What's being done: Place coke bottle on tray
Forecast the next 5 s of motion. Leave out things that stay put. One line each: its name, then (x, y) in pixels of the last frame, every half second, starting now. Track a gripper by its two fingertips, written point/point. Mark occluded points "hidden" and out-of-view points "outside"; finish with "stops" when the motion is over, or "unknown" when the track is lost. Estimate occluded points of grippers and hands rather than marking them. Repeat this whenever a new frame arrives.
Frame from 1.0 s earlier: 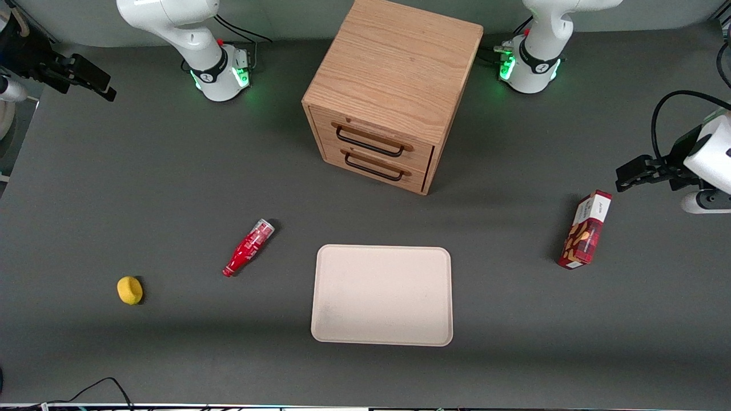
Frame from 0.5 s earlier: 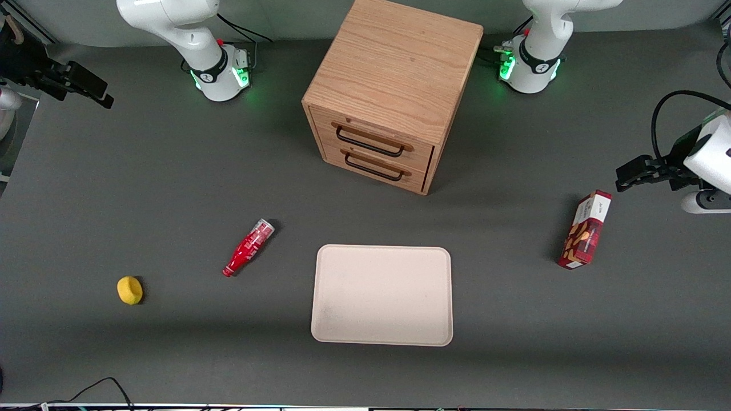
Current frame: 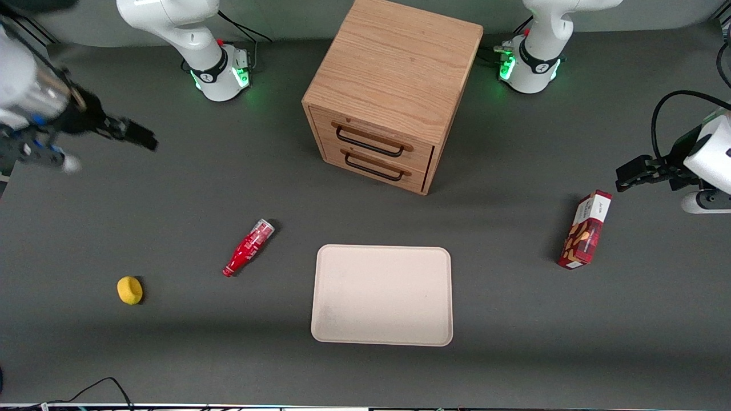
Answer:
red coke bottle: (249, 247) (249, 247) (249, 247) (249, 246) (249, 243) (236, 227) (286, 249) (323, 274) (328, 280) (332, 280) (337, 280)
gripper: (119, 138)/(158, 150) (216, 213)/(241, 235) (240, 229)/(260, 249) (247, 235)/(262, 250) (250, 235)/(262, 246) (231, 212)/(250, 221) (282, 240)/(302, 244) (318, 267)/(336, 269) (322, 275)/(339, 275) (320, 274)/(342, 275) (315, 274)/(345, 274)

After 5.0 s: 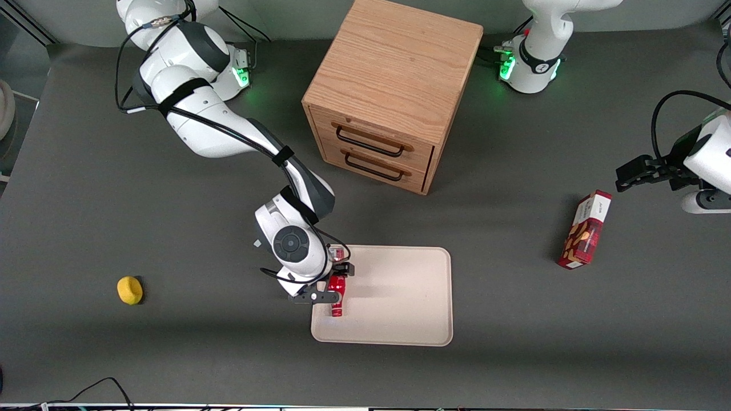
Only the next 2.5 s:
red coke bottle: (337, 280) (337, 280) (339, 280) (344, 279) (349, 279) (353, 279)
gripper: (315, 274)/(345, 274) (316, 276)/(346, 276) (287, 267)/(324, 268) (167, 193)/(212, 202) (82, 142)/(125, 154) (107, 131)/(145, 141)

